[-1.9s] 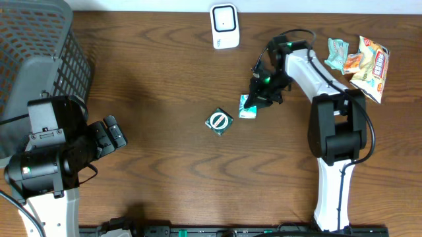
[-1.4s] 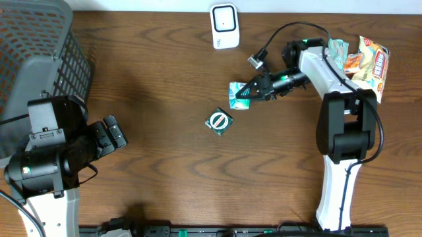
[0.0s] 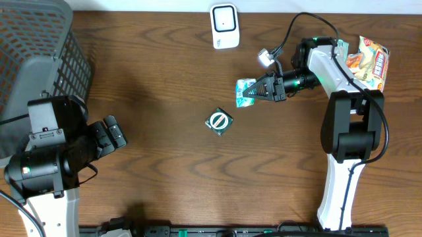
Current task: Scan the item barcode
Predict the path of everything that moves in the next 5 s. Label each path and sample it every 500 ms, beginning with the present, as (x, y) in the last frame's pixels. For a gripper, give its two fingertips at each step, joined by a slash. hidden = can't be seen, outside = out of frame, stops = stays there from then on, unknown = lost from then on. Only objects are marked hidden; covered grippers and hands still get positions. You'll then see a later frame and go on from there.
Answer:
small teal tissue pack: (245, 93) (242, 94) (244, 98) (248, 83) (249, 57) hidden hidden hidden (311, 22) (341, 51) (347, 57)
robot's right gripper: (244, 92)/(244, 92) (243, 93)/(243, 92) (234, 95)/(235, 95) (256, 84)/(258, 84) (243, 31)/(244, 30) outside (226, 15)/(227, 13) (235, 14)/(236, 13) (332, 23)/(334, 22) (342, 46)/(376, 42) (296, 41)/(326, 44)

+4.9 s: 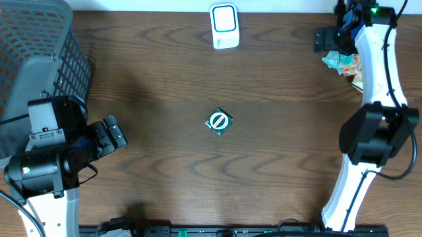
dark green square box with white ring: (219, 121) (219, 121) (219, 121) (219, 121) (219, 121) hidden (220, 89) stops
robot's right gripper: (314, 45)/(346, 46) (241, 75)/(267, 75) (209, 124)/(234, 118) (207, 138)/(211, 137) (212, 138)/(212, 138) (224, 126)/(224, 126) (228, 91)/(233, 92) (204, 68)/(228, 77) (211, 76)/(238, 86) (218, 84)/(241, 94) (230, 99)/(245, 104)

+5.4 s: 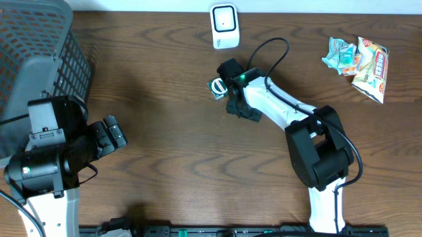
dark green square box with white ring: (218, 87) (220, 86) (220, 86) (220, 86) hidden (228, 99) (238, 109) (243, 113) stops
robot's right gripper: (240, 111)/(255, 116) (240, 101)/(258, 108) (202, 64)/(229, 73) (200, 57)/(210, 59) (207, 69)/(207, 69) (219, 87)/(219, 87) (234, 104)/(242, 105) (216, 107)/(243, 113) (233, 103)/(259, 118) (234, 103)/(258, 118) (237, 110)/(256, 122)

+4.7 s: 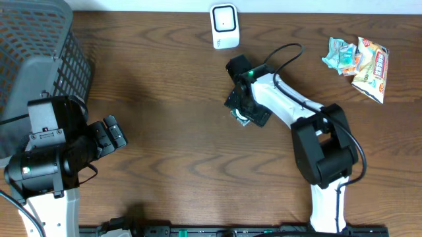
dark green square box with white ring: (243, 113) (244, 115) (245, 116) (235, 114) (220, 105) (238, 86) (252, 76) (252, 76) (250, 77) (246, 81) (237, 88)
robot's right gripper: (236, 108)/(258, 122) (238, 112)/(253, 121) (238, 113)/(253, 121) (227, 113)/(241, 121) (209, 96)/(218, 108) (239, 73)/(241, 89) (250, 66)/(250, 83) (250, 67)/(249, 84) (249, 68)/(249, 85) (246, 70)/(247, 86) (232, 79)/(239, 93)

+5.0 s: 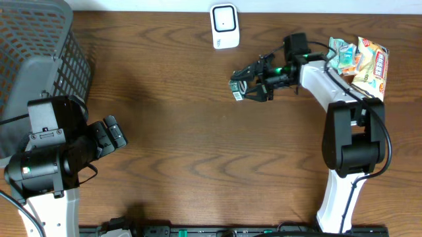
dark green square box with white ring: (237, 88) (229, 67) (226, 32) (227, 71) (230, 79) (230, 79) (230, 80) (230, 76) (224, 50) (220, 24) (222, 19)
robot's right gripper: (232, 79)/(239, 93) (223, 75)/(235, 84) (221, 27)/(239, 31) (224, 8)/(243, 12) (220, 41)/(244, 44) (219, 69)/(247, 67) (221, 81)/(242, 76) (223, 83)/(237, 81) (216, 41)/(227, 48) (216, 6)/(219, 20) (216, 14)/(214, 33)

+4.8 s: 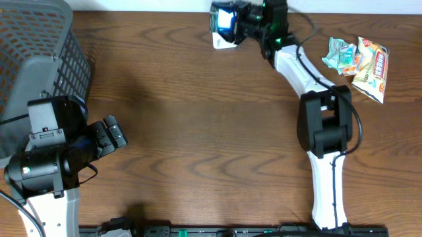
dark green square box with white ring: (215, 18) (231, 21) (250, 17) (271, 9) (309, 40) hidden (344, 98) stops
robot's right gripper: (214, 9)/(212, 26) (231, 11)/(228, 28) (250, 6)/(246, 22) outside/(269, 8) (313, 31)/(324, 44) (363, 39)/(383, 52) (357, 50)/(388, 67) (358, 45)/(390, 69) (331, 93)/(370, 115) (327, 134)/(366, 155) (327, 134)/(366, 155)

